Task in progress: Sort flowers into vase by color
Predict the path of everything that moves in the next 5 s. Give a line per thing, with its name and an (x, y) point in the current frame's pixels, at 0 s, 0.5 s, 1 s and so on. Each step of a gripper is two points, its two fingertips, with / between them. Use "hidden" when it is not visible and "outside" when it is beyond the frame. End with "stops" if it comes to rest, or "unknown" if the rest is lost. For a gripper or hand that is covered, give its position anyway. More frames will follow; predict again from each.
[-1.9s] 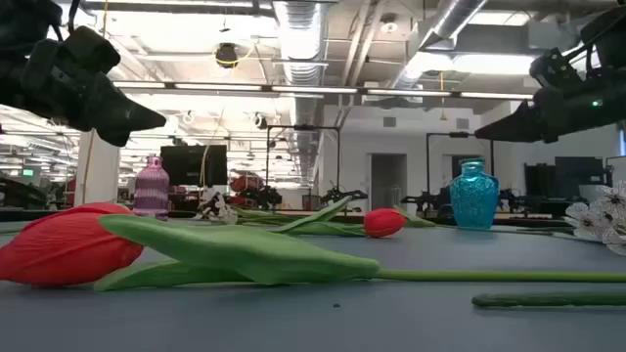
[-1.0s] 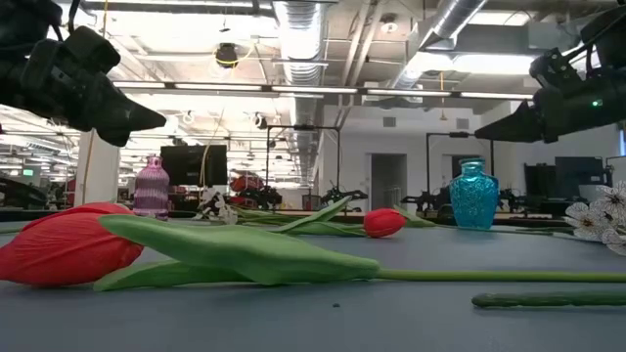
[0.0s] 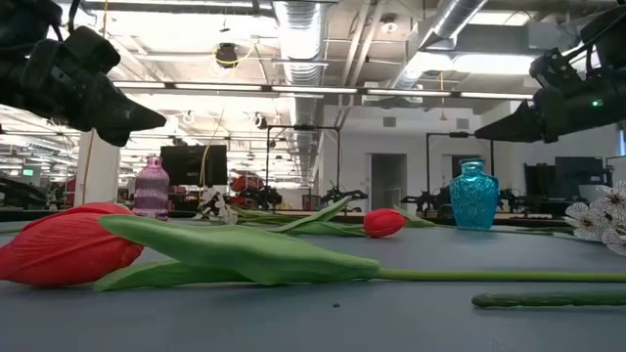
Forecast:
red tulip with green leaves: (315, 224) (315, 224) (315, 224) (315, 224) (315, 224) (314, 224) (312, 224) (309, 203) (298, 99) (286, 58) (279, 51)
robot's left gripper: (162, 124)/(162, 124) (162, 124)/(162, 124) (165, 125)/(165, 125) (185, 100)/(185, 100) (246, 142)/(243, 141) (273, 213)/(267, 219) (268, 235)/(263, 239) (278, 211)/(278, 211) (299, 97)/(299, 97) (288, 47)/(288, 47) (287, 39)/(287, 39)
robot's right gripper: (477, 141)/(477, 141) (477, 141)/(477, 141) (477, 141)/(477, 141) (470, 93)/(470, 96) (466, 60)/(463, 65) (470, 80)/(466, 86) (468, 81)/(463, 87) (466, 71)/(461, 77) (451, 78)/(446, 83) (319, 72)/(319, 79) (258, 52)/(264, 73)

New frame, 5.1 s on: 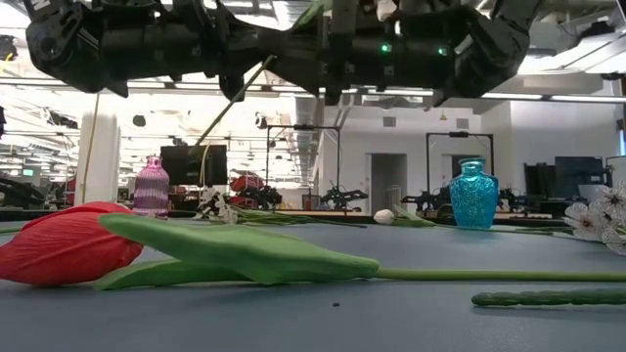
red tulip with green leaves: (278, 51) (275, 49) (280, 84) (272, 82) (270, 85) (268, 82) (216, 67) (192, 66) (176, 68) (173, 70) (173, 99)
robot's left gripper: (287, 38)/(287, 38) (286, 33)/(286, 33) (288, 74)/(287, 69) (286, 86)/(284, 74) (287, 81)/(286, 79) (283, 74)/(283, 74) (228, 71)/(228, 71) (187, 83)/(187, 83) (181, 78)/(181, 78) (180, 80)/(180, 80) (181, 103)/(181, 103)
robot's right gripper: (256, 42)/(263, 64) (258, 53)/(259, 55) (262, 110)/(262, 110) (259, 96)/(259, 97) (257, 100)/(258, 101) (259, 99)/(263, 111) (275, 104)/(280, 118) stops

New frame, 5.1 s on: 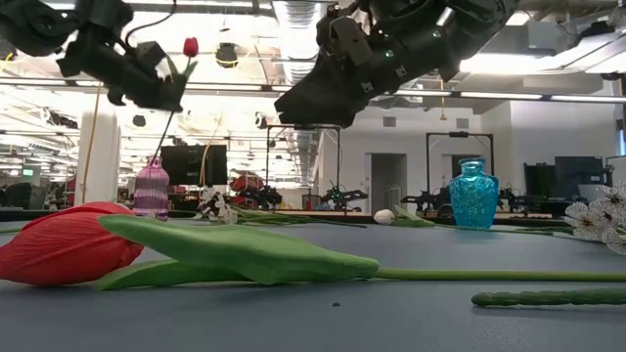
red tulip with green leaves: (173, 106) (176, 118) (179, 127) stops
robot's left gripper: (180, 111)/(180, 111) (176, 121)/(179, 122) (163, 132)/(169, 134) (176, 111)/(174, 101) (176, 66)/(163, 53) (146, 15)/outside (145, 12)/outside (146, 8)/outside (152, 11)/outside (154, 6)/outside (158, 9)/outside
robot's right gripper: (275, 106)/(280, 120) (283, 117)/(286, 131) (295, 135)/(297, 147) (362, 106)/(351, 127) (476, 84)/(423, 110) (529, 149)/(458, 164) outside/(576, 172) outside/(542, 230) outside outside outside

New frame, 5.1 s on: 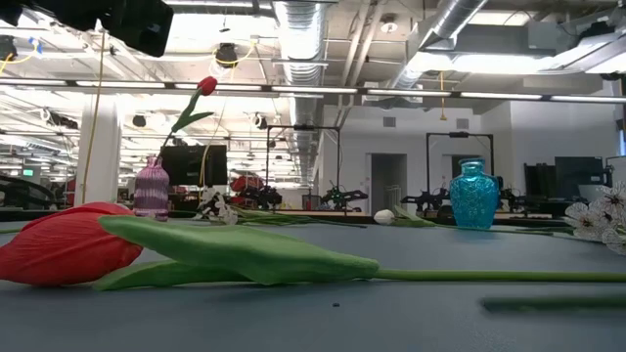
bunch of small red flowers: (575, 302) (543, 73) (370, 80) (321, 71) (313, 71) (311, 68) (311, 67) (310, 64) (308, 59) (306, 53) (289, 46)
robot's left gripper: (160, 10)/outside (188, 8)/outside (225, 67)/(223, 41) (249, 78)/(248, 49) (264, 65)/(261, 35) (261, 57)/(259, 47) (264, 55)/(263, 55) (267, 62)/(265, 47) (270, 66)/(264, 29) (263, 50)/(263, 47) (267, 51)/(267, 50)
robot's right gripper: outside (565, 100)/(554, 101) (330, 75)/(328, 72) (301, 63)/(299, 61) (296, 64)/(294, 61) (294, 64)/(292, 61) (294, 67)/(289, 60) (291, 66)/(289, 64) (282, 57)/(280, 54) (282, 60)/(278, 55) (286, 69)/(272, 42)

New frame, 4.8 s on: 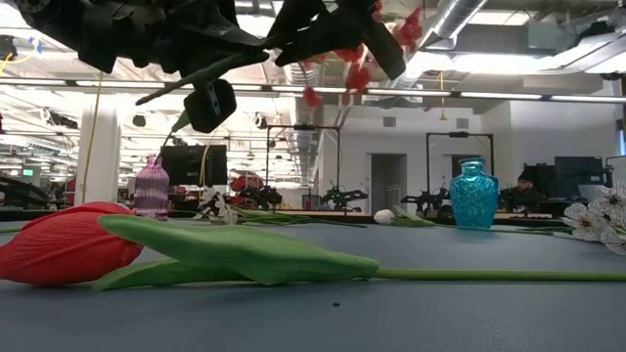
bunch of small red flowers: (309, 49) (258, 41) (207, 33) (156, 24) (143, 59) (143, 68) (143, 68) (144, 71) (149, 74) (152, 79) (155, 83)
robot's left gripper: (265, 48)/(265, 47) (253, 58)/(253, 58) (191, 29)/(191, 29) (161, 65)/(161, 65) (147, 90)/(147, 90) (149, 102)/(149, 102) (148, 101)/(148, 101) (153, 102)/(153, 102) (152, 103)/(152, 103) (152, 105)/(152, 105) (155, 113)/(155, 113)
robot's right gripper: (281, 66)/(270, 48) (321, 67)/(308, 51) (367, 129)/(357, 124) (385, 125)/(370, 124) (387, 106)/(369, 108) (371, 82)/(357, 87) (367, 78)/(354, 83) stops

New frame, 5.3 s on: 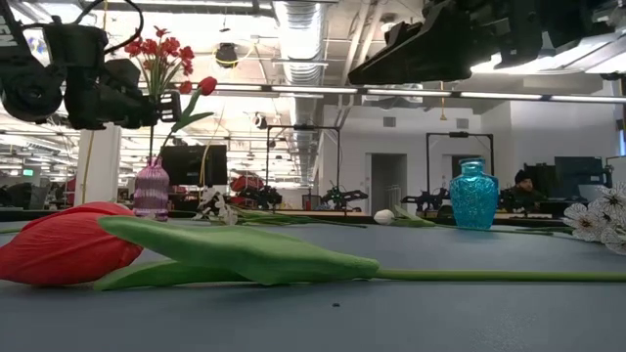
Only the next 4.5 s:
bunch of small red flowers: (156, 86) (159, 96) (165, 108) (171, 120) stops
robot's left gripper: (157, 116)/(157, 116) (156, 121)/(162, 122) (159, 137)/(169, 138) (163, 143)/(172, 145) (151, 151)/(160, 155) (149, 144)/(157, 149) (145, 150)/(152, 154) (139, 144)/(144, 144) (154, 116)/(149, 106) (190, 32)/(172, 16)
robot's right gripper: (364, 78)/(351, 81) (366, 78)/(352, 82) (366, 78)/(352, 82) (367, 78)/(353, 82) (372, 75)/(356, 79) (373, 78)/(357, 82) (375, 78)/(359, 82) (374, 76)/(358, 81) (380, 65)/(363, 78) (472, 49)/(428, 77)

